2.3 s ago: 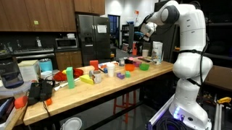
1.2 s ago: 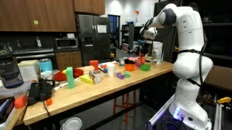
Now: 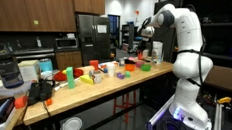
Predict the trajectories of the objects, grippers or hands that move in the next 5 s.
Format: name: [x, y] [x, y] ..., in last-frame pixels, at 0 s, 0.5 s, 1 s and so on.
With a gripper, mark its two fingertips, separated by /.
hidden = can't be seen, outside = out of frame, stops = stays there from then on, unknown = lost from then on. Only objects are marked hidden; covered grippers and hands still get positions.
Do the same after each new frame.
long red block: [140, 55] [139, 57] [139, 59] [139, 60] stops
gripper: [139, 53]/[141, 53] [139, 55]/[141, 55] [138, 56]/[140, 56] [138, 57]/[139, 57] [138, 58]/[139, 58] [138, 58]/[139, 58] [138, 58]/[139, 58] [137, 58]/[140, 58] [137, 58]/[141, 58] [139, 57]/[144, 56] [137, 57]/[142, 57]

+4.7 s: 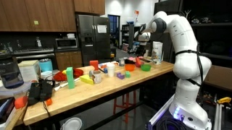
long red block: [138, 61] [138, 61] [138, 61] [139, 61] [140, 57] [140, 51] [136, 46] [132, 41] [131, 42] stops
gripper: [138, 57]/[143, 57] [137, 57]/[141, 57] [136, 59]/[140, 58] [137, 59]/[139, 59] [138, 55]/[140, 55] [140, 48]/[142, 48] [136, 43]/[137, 43] [131, 39]/[132, 38] [129, 38]/[130, 37] [131, 41]/[131, 41] [131, 42]/[132, 41]

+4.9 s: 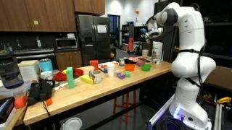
long red block: [131, 44] [131, 42] [132, 39] [133, 37] [131, 35] [127, 32] [123, 32] [120, 33] [119, 36] [123, 32] [119, 33]
gripper: [131, 42]/[132, 41] [131, 40]/[132, 39] [132, 36]/[133, 35] [134, 35]/[134, 34] [134, 35]/[134, 34] [129, 31]/[129, 30] [125, 29]/[125, 28] [121, 31]/[122, 30] [120, 33]/[120, 32] [124, 30]/[124, 28] [122, 31]/[122, 29]

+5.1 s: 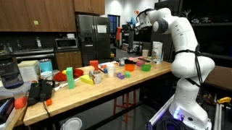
long red block: [119, 34] [112, 38] [106, 43] [102, 44] [103, 39] [102, 39] [102, 41] [101, 42] [101, 43] [101, 43] [101, 60]
gripper: [121, 31]/[121, 29] [112, 36]/[111, 34] [107, 40]/[106, 39] [104, 43]/[103, 42] [105, 40]/[104, 39] [105, 34]/[104, 33] [105, 35]/[104, 34] [103, 39]/[102, 38] [103, 39]/[102, 40] stops

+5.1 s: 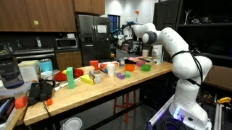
small blue block: [106, 70] [112, 71] [115, 71] stops
gripper: [104, 39]/[102, 40] [105, 39]/[102, 41] [105, 39]/[103, 39] [107, 35]/[105, 34] [110, 28]/[107, 25] [111, 22]/[108, 18] [109, 23]/[105, 18] [110, 27]/[104, 20] [111, 28]/[105, 21] [111, 29]/[105, 21] [109, 29]/[103, 21]

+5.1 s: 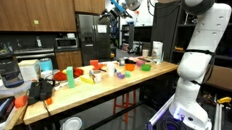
gripper: [107, 28]/[100, 21] [98, 30]/[90, 22] [92, 32]/[82, 24] [91, 30]/[81, 22] [93, 29]/[83, 21] [98, 28]/[88, 21] [88, 37]/[78, 30] [74, 47]/[62, 39] [65, 50]/[53, 42] [64, 52]/[53, 44] [62, 57]/[54, 51]

